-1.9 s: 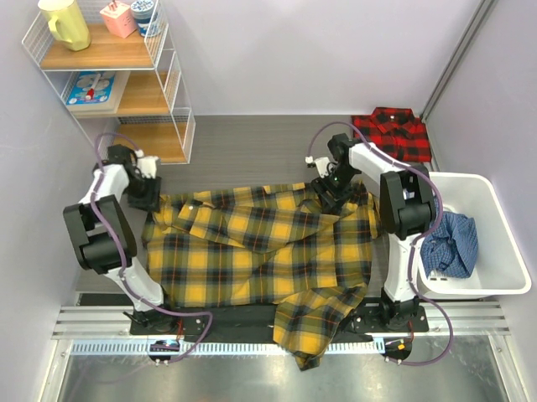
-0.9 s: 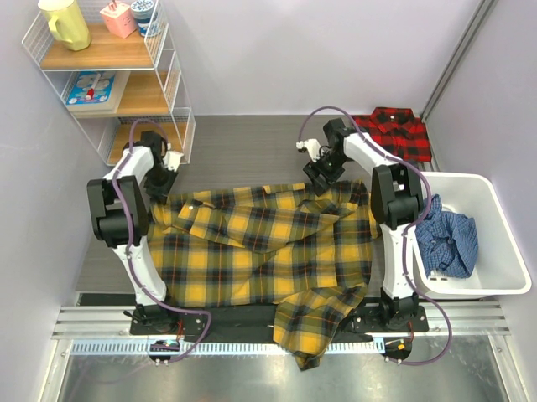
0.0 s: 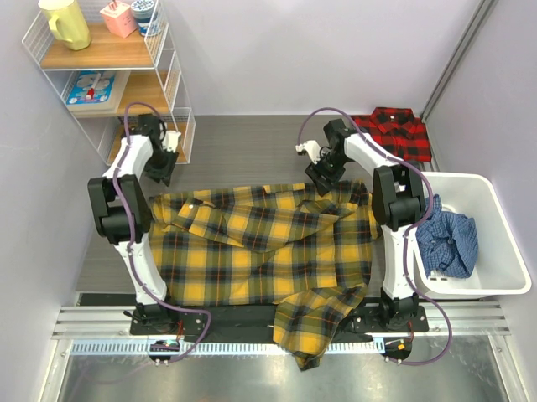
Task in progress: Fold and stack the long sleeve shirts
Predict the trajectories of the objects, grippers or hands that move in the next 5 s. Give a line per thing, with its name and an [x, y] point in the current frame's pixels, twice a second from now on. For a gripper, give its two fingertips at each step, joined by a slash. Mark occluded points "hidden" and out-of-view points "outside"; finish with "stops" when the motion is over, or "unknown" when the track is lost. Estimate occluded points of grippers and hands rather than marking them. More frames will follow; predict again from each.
yellow plaid long sleeve shirt: [265, 254] [265, 254] [265, 254] [265, 254] [265, 254] [265, 254] [265, 246] [264, 228] stops
robot's left gripper: [161, 182]/[169, 184] [158, 195]/[162, 196] [164, 189]/[169, 191] [160, 197]/[161, 197] [142, 191]/[150, 192] [176, 195]/[185, 199] [173, 218]/[181, 222] [176, 189]/[185, 192] [183, 209]/[194, 222] [183, 229]/[199, 246] [169, 243]/[181, 258]
robot's right gripper: [320, 195]/[327, 185] [324, 196]/[330, 186] [323, 196]/[330, 186] [324, 196]/[330, 187] [325, 196]/[330, 186] [320, 187]/[328, 176] [330, 210]/[338, 203] [324, 178]/[335, 170] [342, 229]/[348, 206] [353, 304]/[340, 278] [332, 295]/[327, 287]

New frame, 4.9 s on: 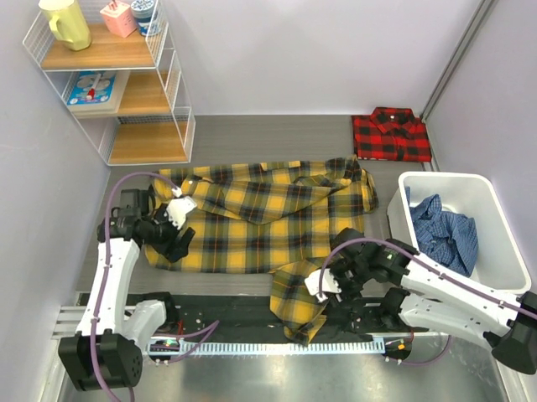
yellow plaid long sleeve shirt: [264, 228] [264, 228] [263, 226] [263, 220] [266, 209] [267, 202] [267, 201] [267, 200] [266, 197] stops
robot's left gripper: [172, 237]/[187, 253] [163, 262]/[165, 276] [162, 267]/[162, 270] [157, 258]/[157, 258] [158, 217]/[158, 217] [161, 195]/[161, 195] [166, 191]/[166, 191] [166, 193]/[166, 194] [166, 192]/[166, 193] [166, 191]/[166, 191] [154, 187]/[165, 194]
robot's right gripper: [336, 299]/[327, 282] [326, 284]/[326, 284] [324, 277]/[324, 277] [320, 250]/[320, 250] [324, 190]/[324, 190] [317, 166]/[317, 166] [318, 170]/[318, 170] [313, 166]/[313, 166] [307, 160]/[307, 160] [306, 159]/[306, 159] [314, 168]/[323, 151]

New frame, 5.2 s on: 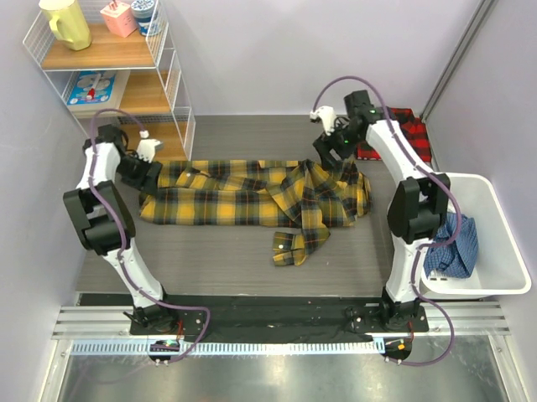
robot's left gripper: [145, 188]/[159, 195] [151, 210]/[164, 213] [157, 224]/[157, 224] [152, 231]/[154, 231] [153, 181]/[173, 197] [158, 154]/[181, 168] [146, 164]/[174, 176] [181, 178]/[200, 199] [230, 178]/[242, 200] [259, 182]/[264, 204] [249, 182]/[256, 205]
robot's right gripper: [323, 169]/[335, 154] [338, 217]/[349, 211] [349, 227]/[350, 226] [347, 226]/[353, 224] [331, 205]/[342, 197] [313, 276]/[301, 251] [305, 267]/[301, 260] [275, 182]/[275, 182] [275, 192]/[275, 192] [272, 182]/[272, 182] [273, 180]/[273, 180]

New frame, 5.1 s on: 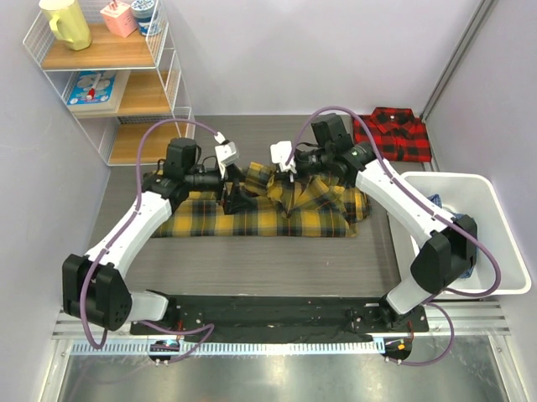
robot's left gripper: [249, 181]/[257, 205] [256, 179]/[264, 196] [259, 137]/[259, 137] [243, 101]/[243, 101] [239, 96]/[239, 97] [224, 166]/[224, 167] [194, 192]/[194, 192] [181, 193]/[181, 195] [165, 183]/[165, 195] [192, 187]/[193, 194] [179, 204]/[181, 212]
robot's right gripper: [272, 177]/[272, 177] [272, 179]/[272, 179] [280, 170]/[285, 146] [303, 175]/[308, 167] [289, 191]/[293, 188] [303, 187]/[307, 185] [320, 203]/[323, 202] [324, 208]/[326, 207] [319, 189]/[323, 187] [298, 189]/[302, 187] [305, 200]/[311, 196]

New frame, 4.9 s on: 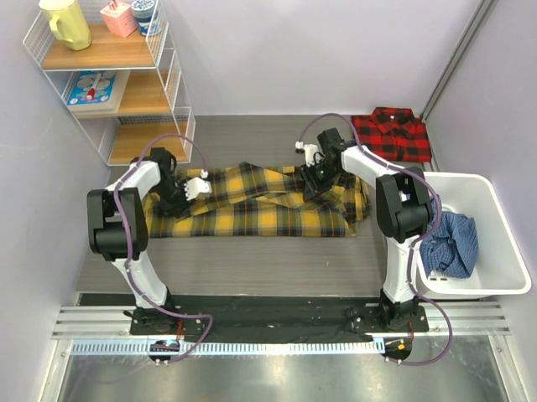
robot's left gripper: [179, 210]/[180, 217] [189, 193]/[193, 207] [186, 208]/[188, 217] [180, 197]/[181, 198] [165, 208]/[165, 213] [167, 173]/[179, 198] [177, 178]/[193, 198] [175, 211]/[184, 234] [237, 236]/[236, 262] [230, 226]/[237, 251] [213, 225]/[216, 254]
robot's right gripper: [304, 200]/[310, 198] [308, 188]/[319, 178] [314, 192]/[322, 184] [319, 188]/[320, 186] [319, 205]/[322, 200] [315, 210]/[320, 204] [314, 207]/[320, 202] [307, 185]/[313, 178] [305, 158]/[316, 147] [308, 150]/[324, 139] [294, 194]/[301, 190]

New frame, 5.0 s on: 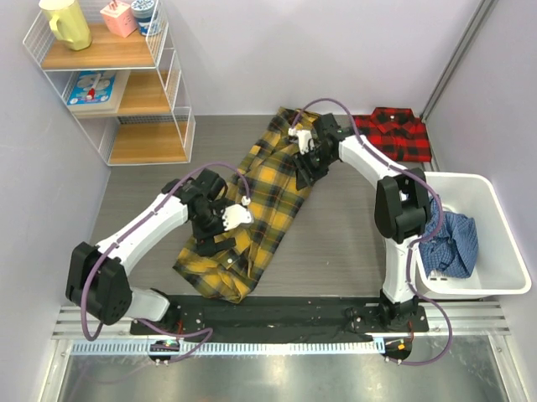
yellow plaid long sleeve shirt: [253, 209] [253, 209] [261, 205] [271, 201] stops
robot's left gripper: [208, 228]/[213, 256] [235, 256]/[232, 285] [247, 269]/[243, 294] [283, 261]/[282, 290] [240, 263]/[238, 296] [240, 271]/[232, 301] [258, 259]/[254, 277] [271, 258]/[266, 271] [274, 261]/[273, 265] [275, 268]/[274, 271] [254, 255]/[247, 283]
robot's right gripper: [297, 189]/[304, 185] [291, 202]/[298, 198] [292, 193]/[298, 189] [296, 177]/[306, 169] [312, 211]/[318, 192] [312, 281]/[309, 261] [296, 230]/[301, 217] [279, 224]/[284, 217] [277, 228]/[282, 222] [273, 232]/[279, 225] [288, 220]/[297, 194]

